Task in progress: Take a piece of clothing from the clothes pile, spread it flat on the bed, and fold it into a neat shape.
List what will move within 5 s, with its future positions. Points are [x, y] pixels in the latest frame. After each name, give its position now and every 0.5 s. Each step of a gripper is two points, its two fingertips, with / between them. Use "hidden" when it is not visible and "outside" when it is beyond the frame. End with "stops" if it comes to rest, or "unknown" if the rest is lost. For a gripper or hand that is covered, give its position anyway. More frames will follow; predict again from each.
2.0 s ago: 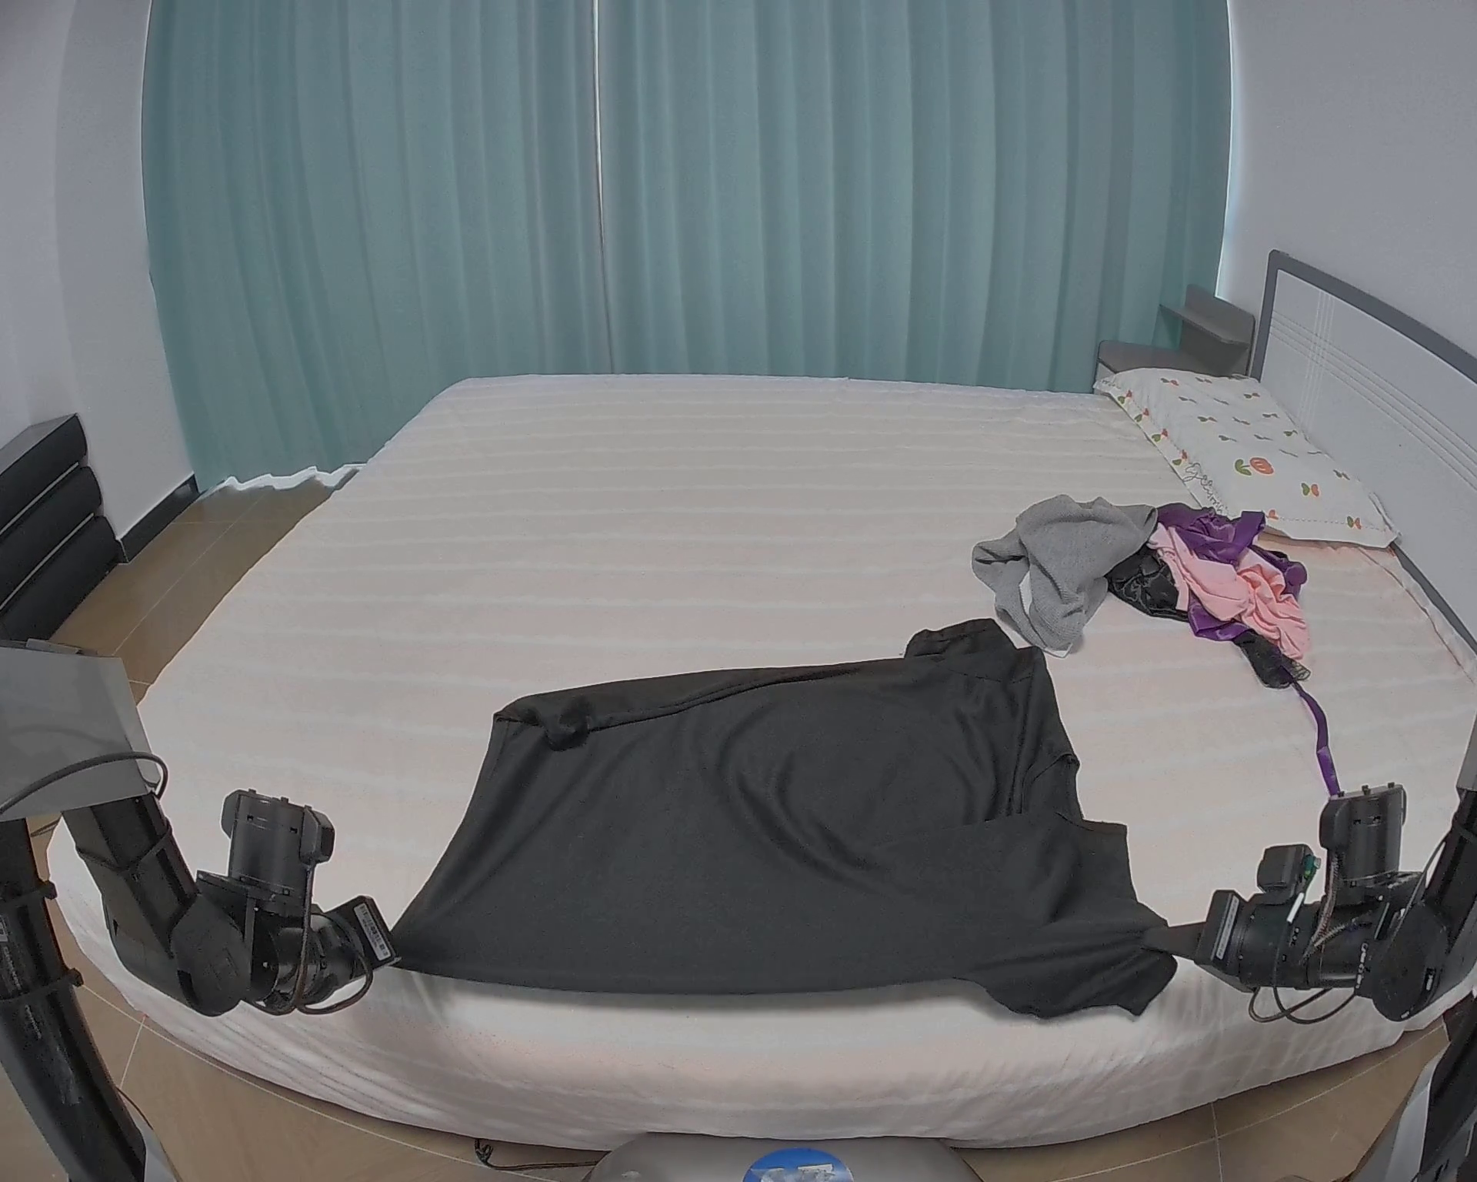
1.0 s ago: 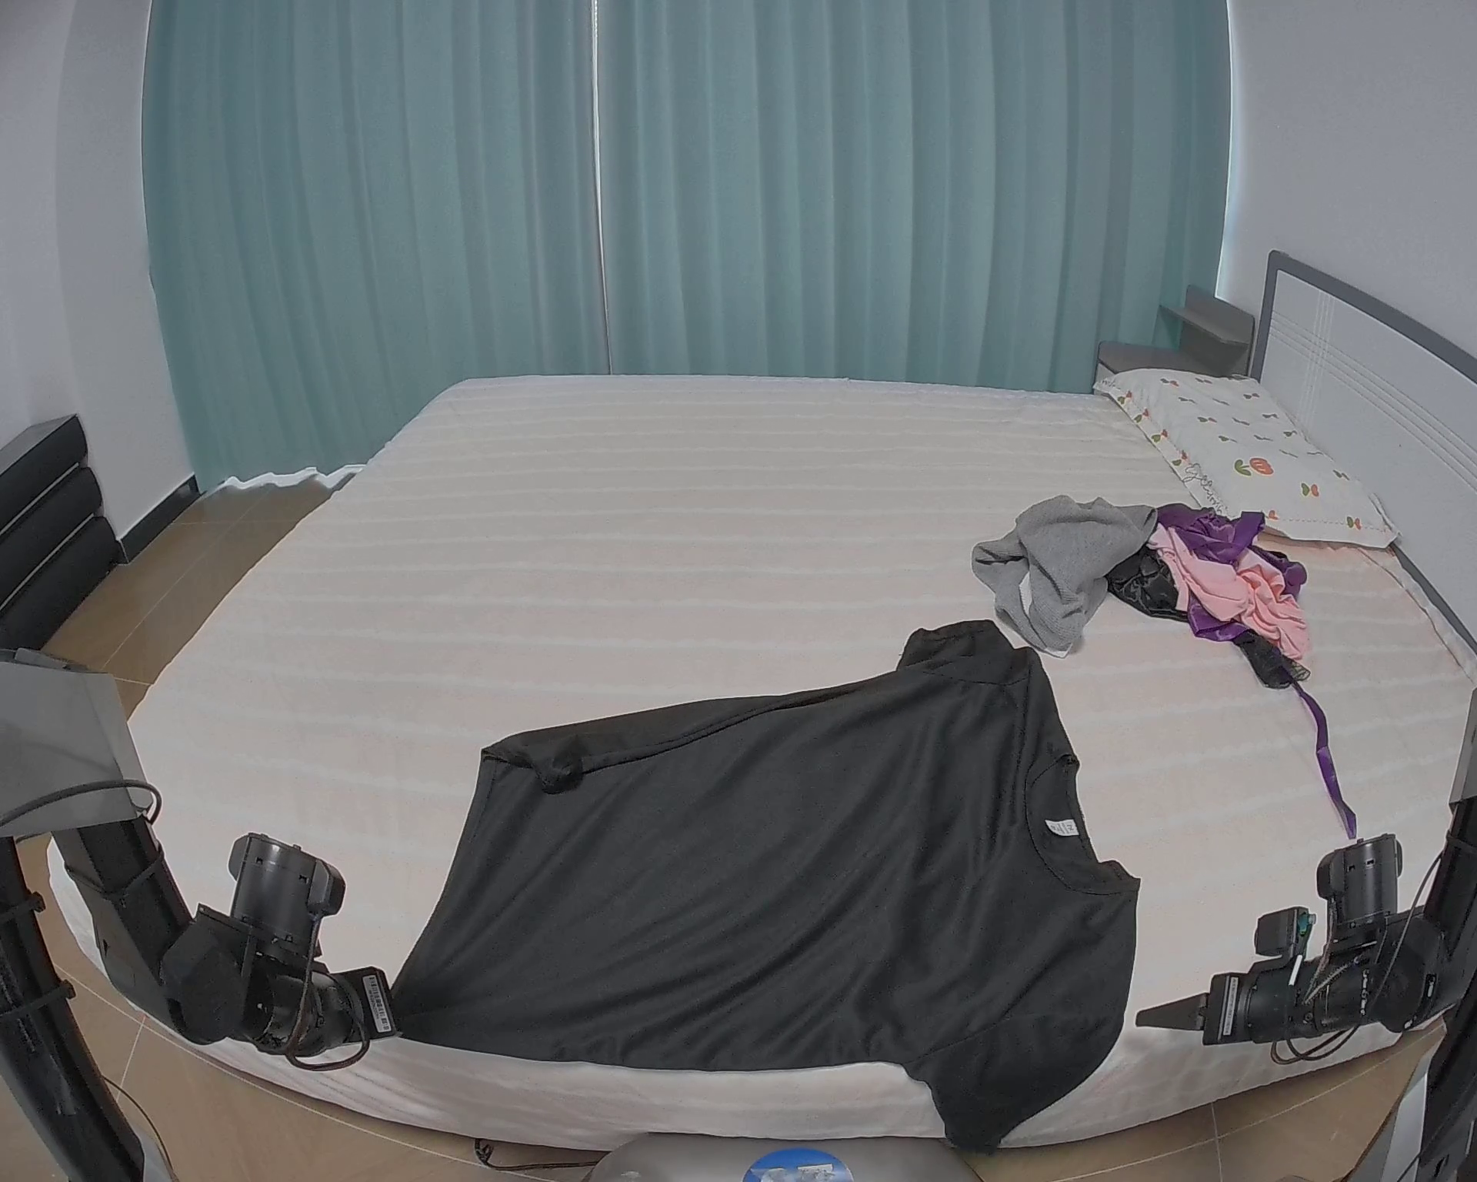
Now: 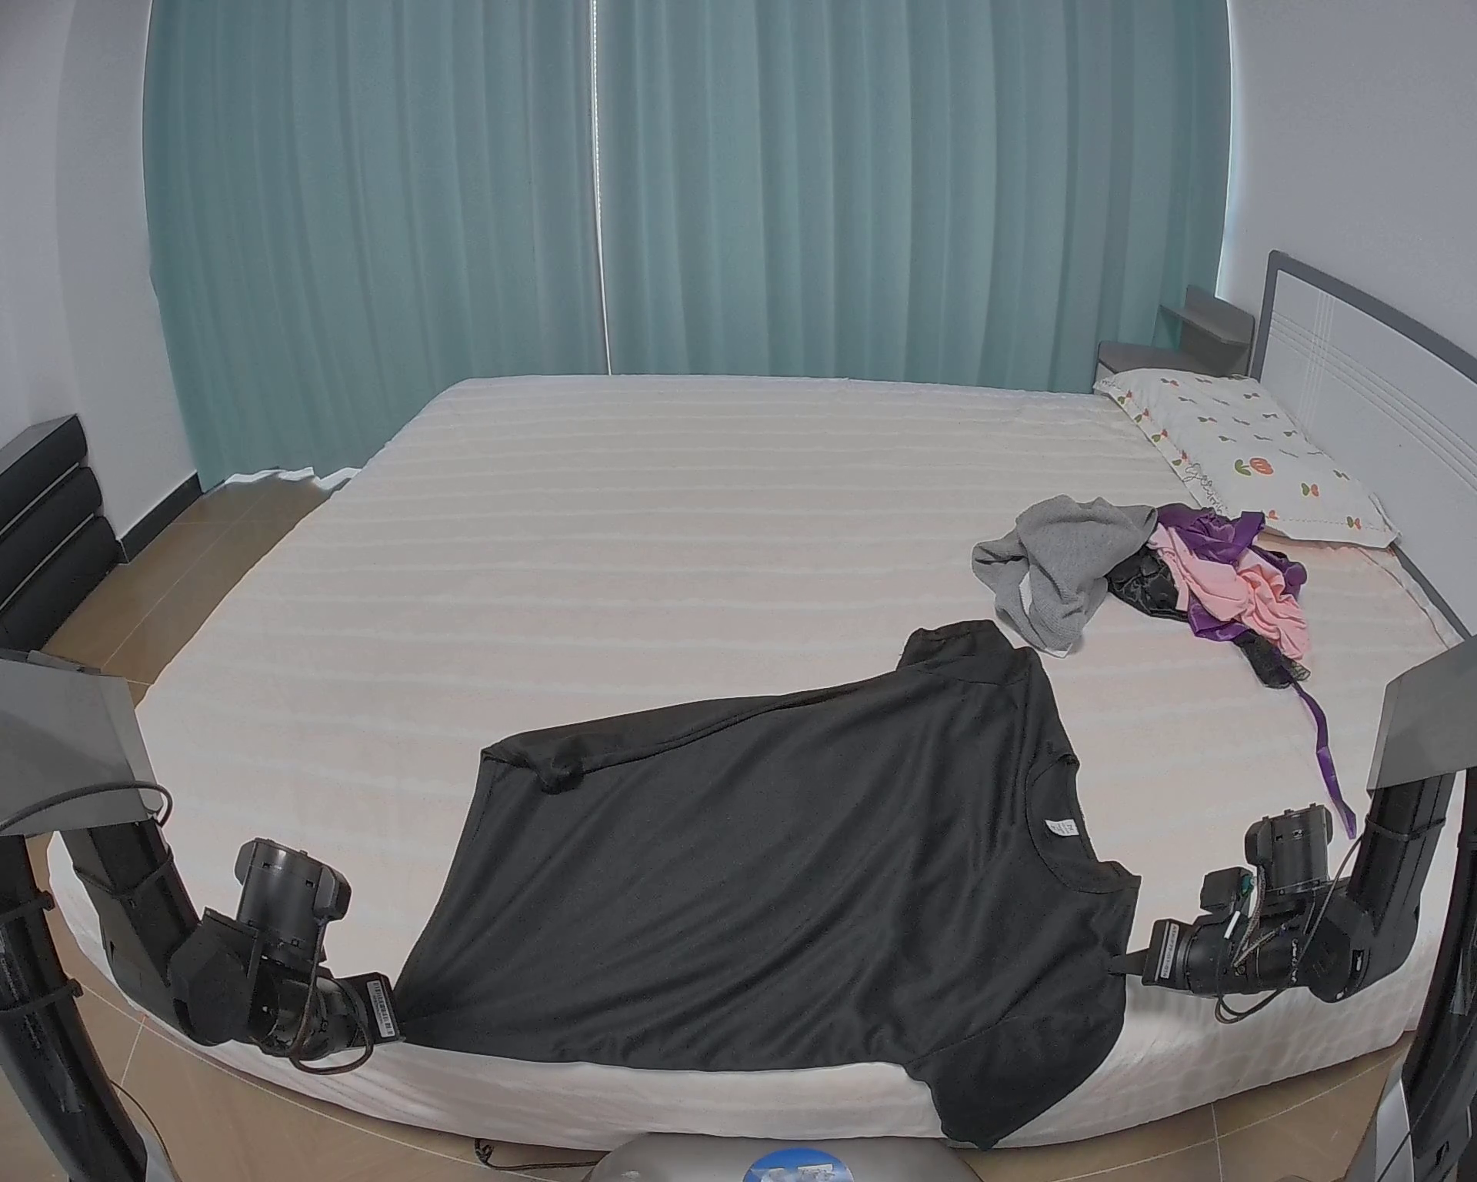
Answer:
black T-shirt: [798, 886] [808, 891] [812, 898] [812, 900] [810, 900] [830, 902] [841, 929] stops
robot's left gripper: [369, 1025]/[374, 1024] [370, 1034]/[375, 1033] [383, 1040]/[389, 1039] [359, 1017]/[454, 989] [362, 969]/[447, 927] [362, 964]/[446, 918] [395, 943]/[477, 888] [471, 855]/[550, 790] [562, 845]/[646, 790] [577, 824]/[659, 771] [513, 689]/[562, 613]
robot's right gripper: [1113, 967]/[1118, 969] [1158, 973]/[1162, 974] [1165, 968]/[1172, 969] [1125, 924]/[1184, 949] [1089, 873]/[1137, 927] [1092, 866]/[1138, 924] [1088, 865]/[1135, 922] [1083, 874]/[1131, 930] [1079, 887]/[1127, 942] stops

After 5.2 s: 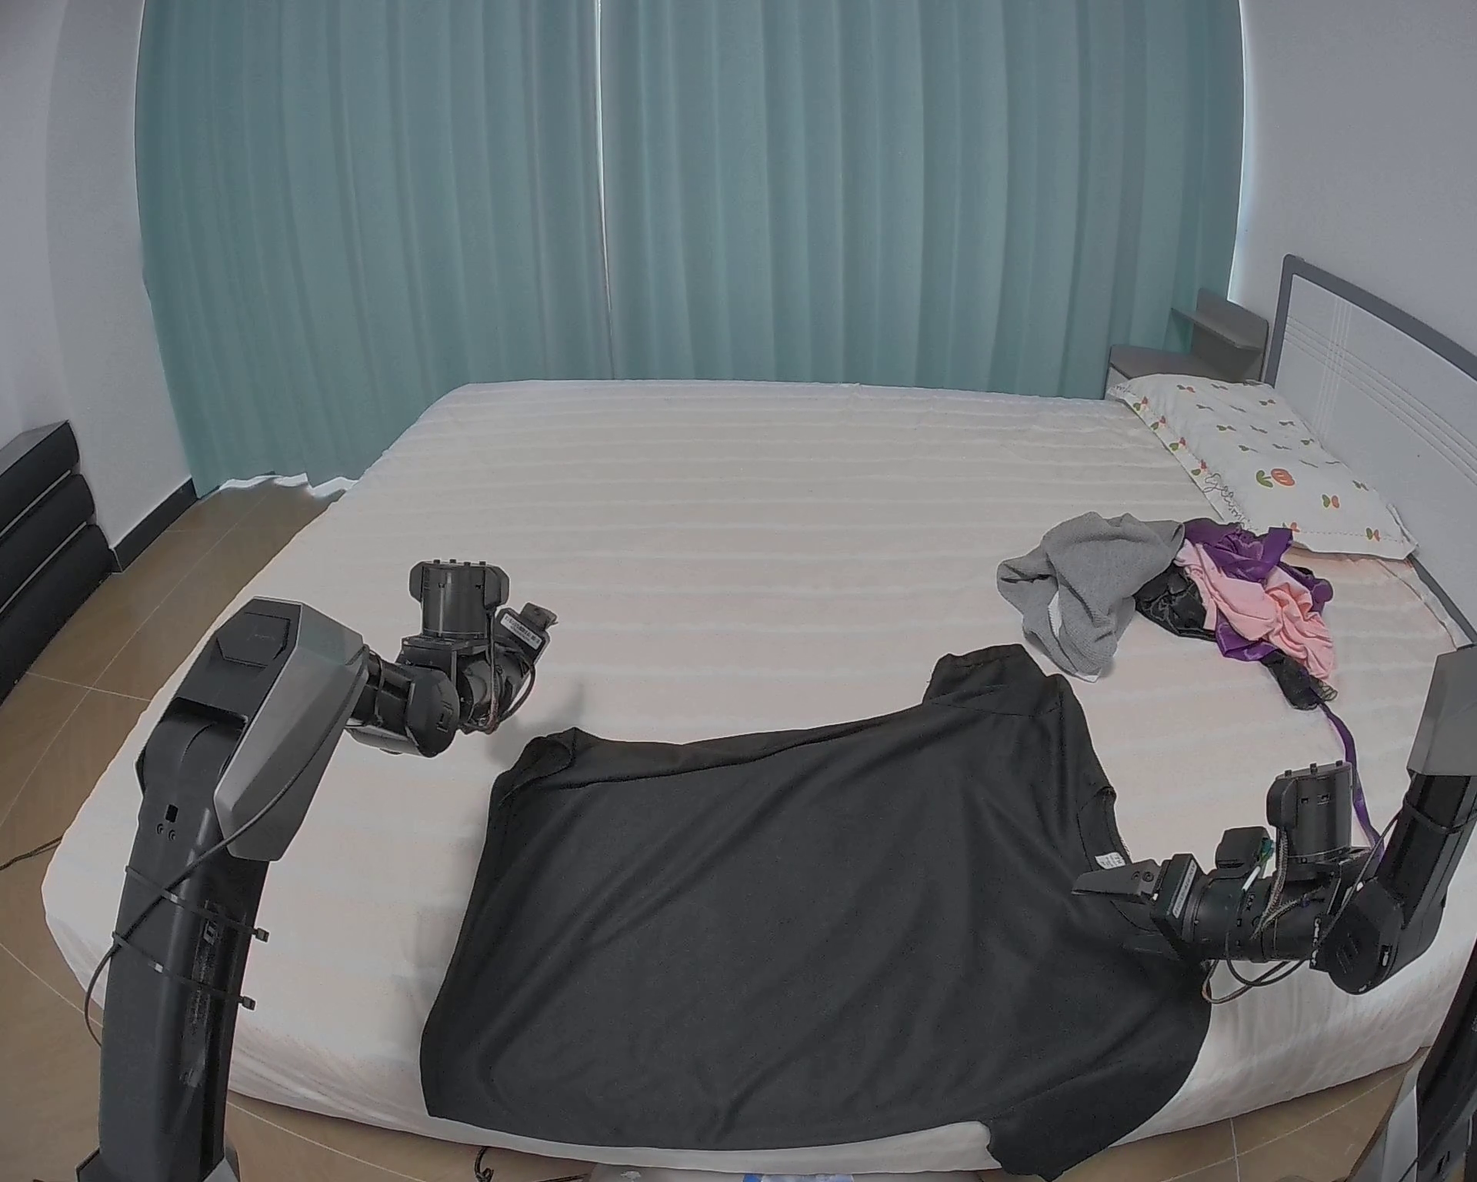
black T-shirt: [838, 937] [838, 937] [838, 937] [838, 937] [838, 937] [838, 937] [838, 937] [834, 930] [826, 922] [819, 917] [815, 914]
robot's left gripper: [501, 697]/[547, 623] [516, 733]/[575, 674] [523, 754]/[590, 704] [541, 709]/[545, 706] [512, 684]/[515, 681] [517, 734]/[577, 680] [536, 754]/[597, 717] [541, 717]/[545, 715] [522, 684]/[525, 681] [509, 669]/[512, 666] [493, 658]/[496, 654]
robot's right gripper: [1079, 889]/[1127, 944] [1076, 890]/[1125, 945] [1075, 891]/[1123, 945] [1076, 890]/[1124, 944] [1076, 889]/[1124, 944] [1074, 889]/[1123, 943] [1071, 892]/[1120, 946] [1072, 892]/[1121, 945] [1079, 850]/[1127, 905] [1065, 716]/[1116, 774] [1048, 680]/[1099, 735]

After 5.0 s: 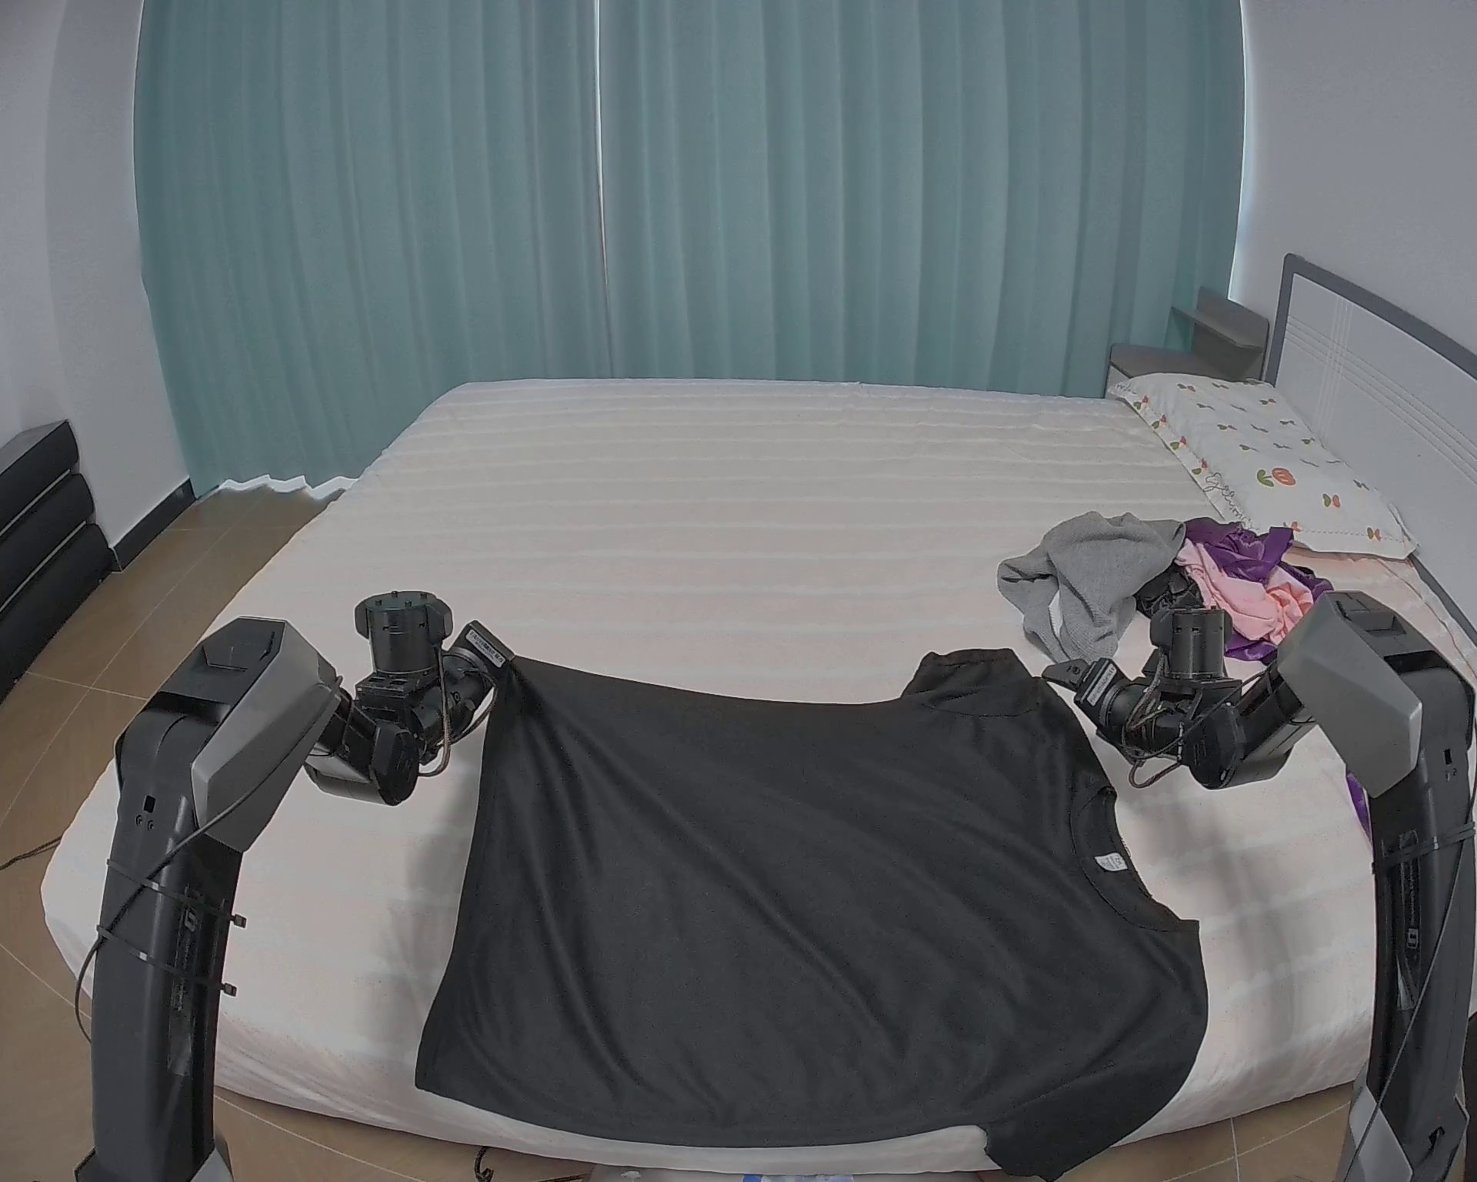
black T-shirt: [815, 914] [809, 914] [808, 914] [818, 889] [831, 856] [831, 864] [831, 872] [831, 880] [831, 865] [831, 850] [820, 832]
robot's left gripper: [493, 658]/[496, 654] [476, 655]/[479, 651] [481, 660]/[483, 656] [488, 644]/[491, 640] [499, 639]/[501, 636] [495, 689]/[535, 638] [476, 723]/[525, 659] [443, 792]/[495, 721] [427, 884]/[480, 806] [444, 905]/[497, 823] [452, 910]/[508, 830]
robot's right gripper: [1048, 680]/[1099, 735] [1029, 679]/[1082, 727] [1039, 712]/[1044, 716] [1082, 653]/[1085, 656] [1099, 626]/[1102, 628] [1061, 645]/[1113, 682] [1082, 684]/[1136, 730] [1119, 784]/[1172, 837] [1146, 889]/[1190, 943] [1161, 893]/[1202, 950] [1158, 898]/[1199, 955]

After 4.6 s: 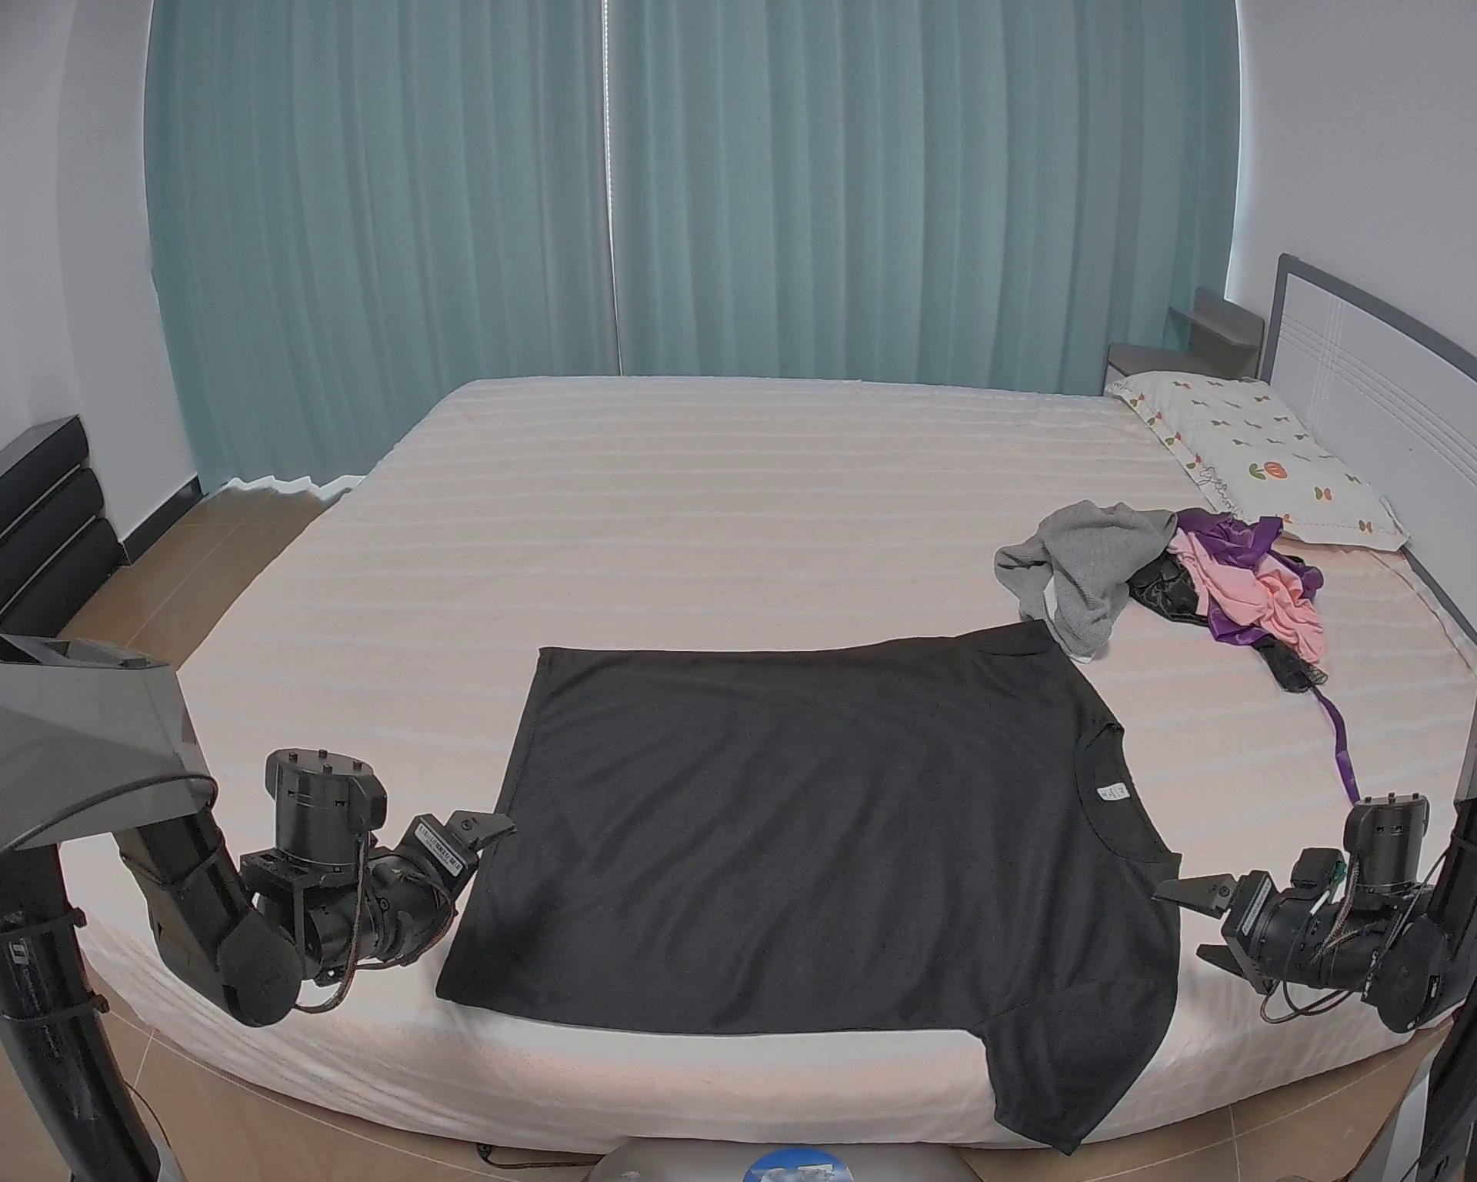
black T-shirt: [831, 847] [818, 828] [805, 809] [792, 790] [792, 790] [792, 790] [790, 790] [788, 790] stops
robot's left gripper: [450, 908]/[505, 827] [452, 910]/[508, 830] [442, 920]/[501, 842] [418, 938]/[485, 874] [409, 925]/[474, 870] [414, 911]/[485, 864] [430, 897]/[445, 887] [414, 911]/[419, 908] [411, 922]/[416, 918] [409, 932]/[414, 929] [404, 961]/[409, 958]
robot's right gripper: [1161, 894]/[1201, 952] [1156, 901]/[1198, 957] [1148, 911]/[1192, 966] [1145, 915]/[1189, 970] [1137, 922]/[1182, 974] [1136, 918]/[1181, 970] [1136, 907]/[1180, 959] [1117, 926]/[1165, 972] [1082, 896]/[1134, 939] [1084, 885]/[1106, 901] [1119, 863]/[1122, 865]

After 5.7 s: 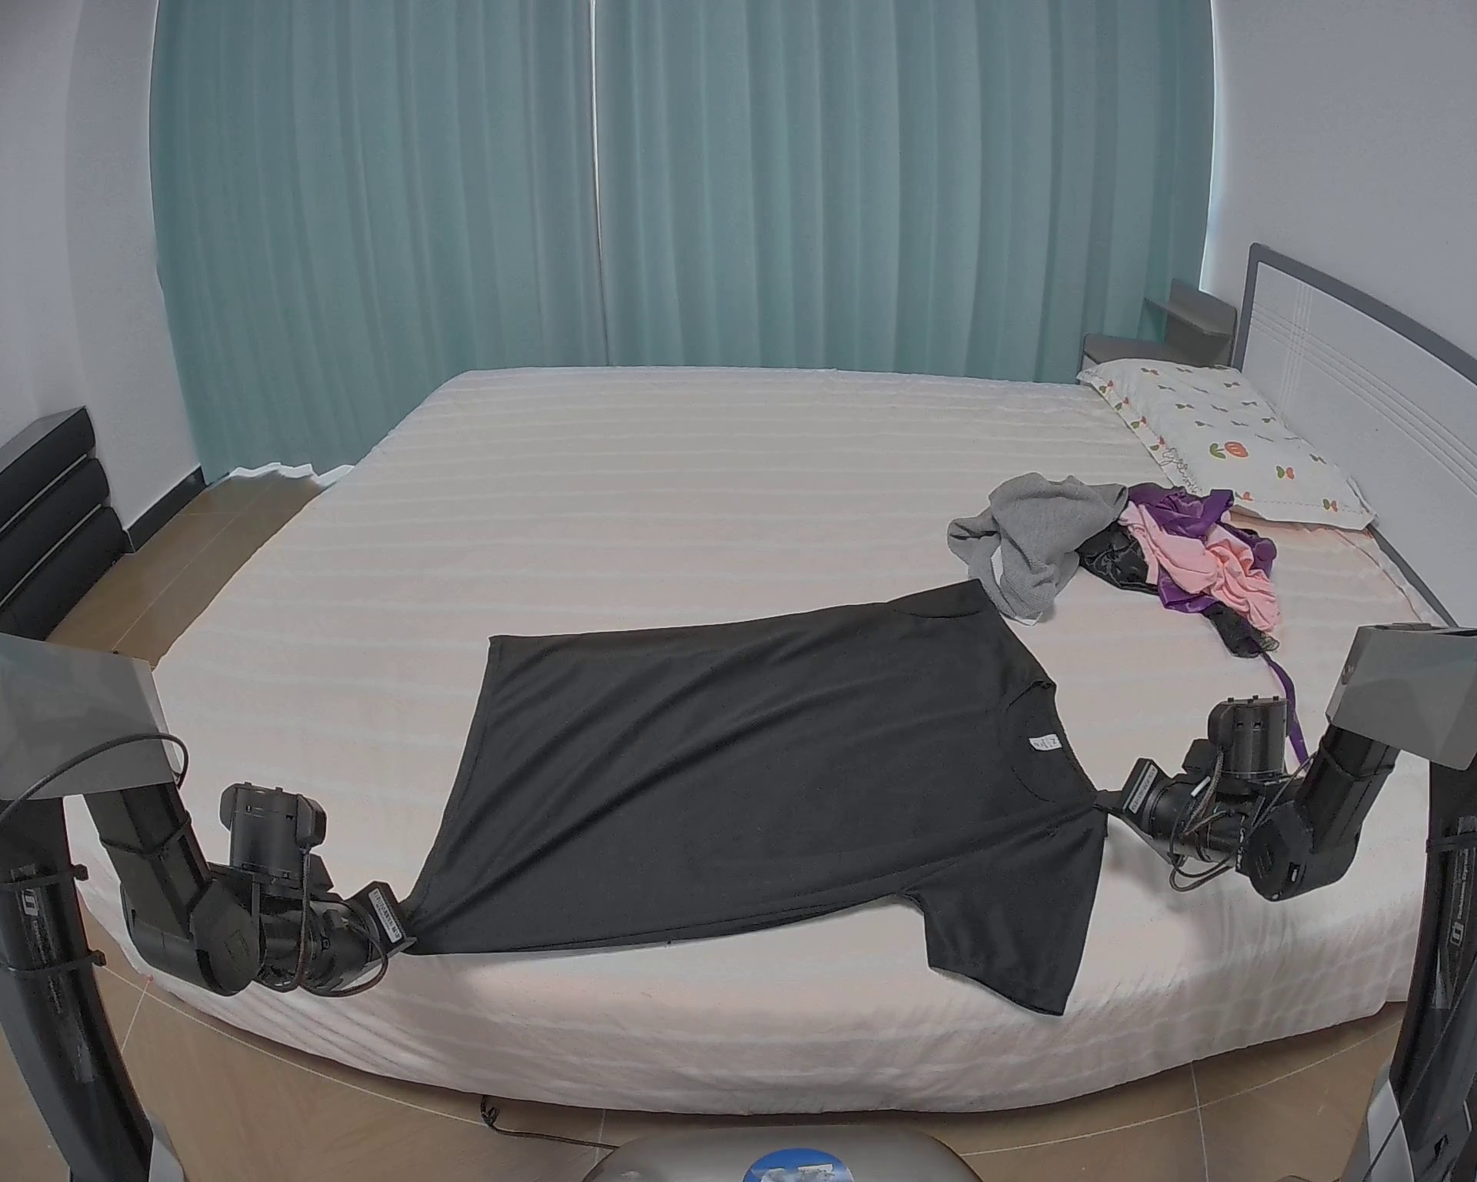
black T-shirt: [773, 780] [773, 781] [773, 782] [773, 783] [773, 783] [780, 792] [785, 810] [789, 829] [794, 847] [795, 868] [797, 882]
robot's left gripper: [406, 942]/[411, 939] [406, 943]/[411, 939] [406, 945]/[411, 941] [406, 946]/[411, 943] [406, 946]/[411, 943] [406, 940]/[411, 937] [402, 945]/[407, 941] [398, 970]/[403, 967] [391, 992]/[397, 991] [385, 1025]/[391, 1024] [378, 1047]/[385, 1047]
robot's right gripper: [1103, 805]/[1106, 808] [1075, 781]/[1129, 828] [1054, 884]/[1109, 908] [1018, 911]/[1077, 935] [1036, 898]/[1058, 910] [1090, 934]/[1092, 936] [1104, 987]/[1107, 989] [1118, 1025]/[1122, 1026] [1139, 1043]/[1143, 1044] [1148, 1075]/[1151, 1075] [1157, 1083]/[1161, 1083]

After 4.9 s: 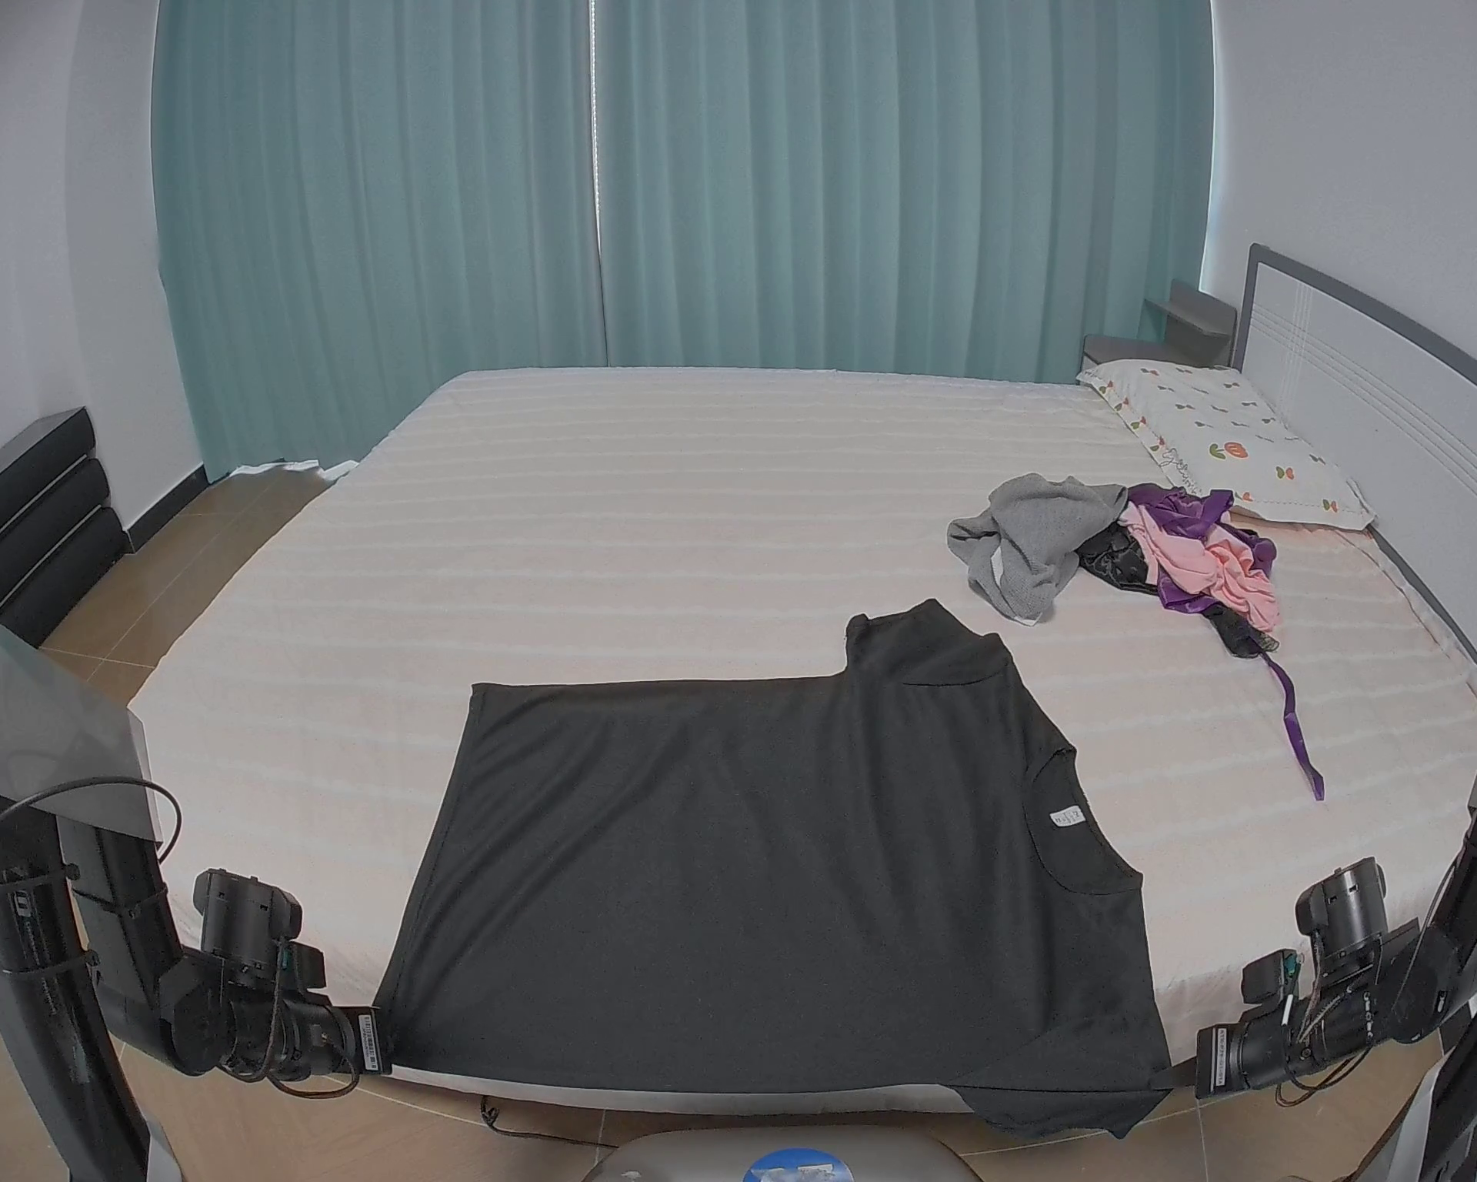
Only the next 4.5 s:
black T-shirt: [796, 884] [798, 875] [797, 833] [794, 821] stops
robot's left gripper: [380, 1044]/[387, 1044] [378, 1007]/[384, 1007] [382, 886]/[388, 884] [401, 848]/[407, 846] [424, 838]/[430, 836] [415, 857]/[421, 854] [400, 859]/[406, 857] [425, 829]/[430, 826] [415, 850]/[483, 805] [392, 837]/[460, 776]
robot's right gripper: [1156, 1085]/[1160, 1084] [1157, 1029]/[1161, 1029] [1151, 899]/[1155, 900] [1136, 863]/[1139, 864] [1122, 834]/[1126, 836] [1132, 808]/[1136, 809] [1148, 810]/[1151, 811] [1118, 800]/[1122, 801] [1075, 806]/[1115, 819] [1077, 785]/[1131, 839]

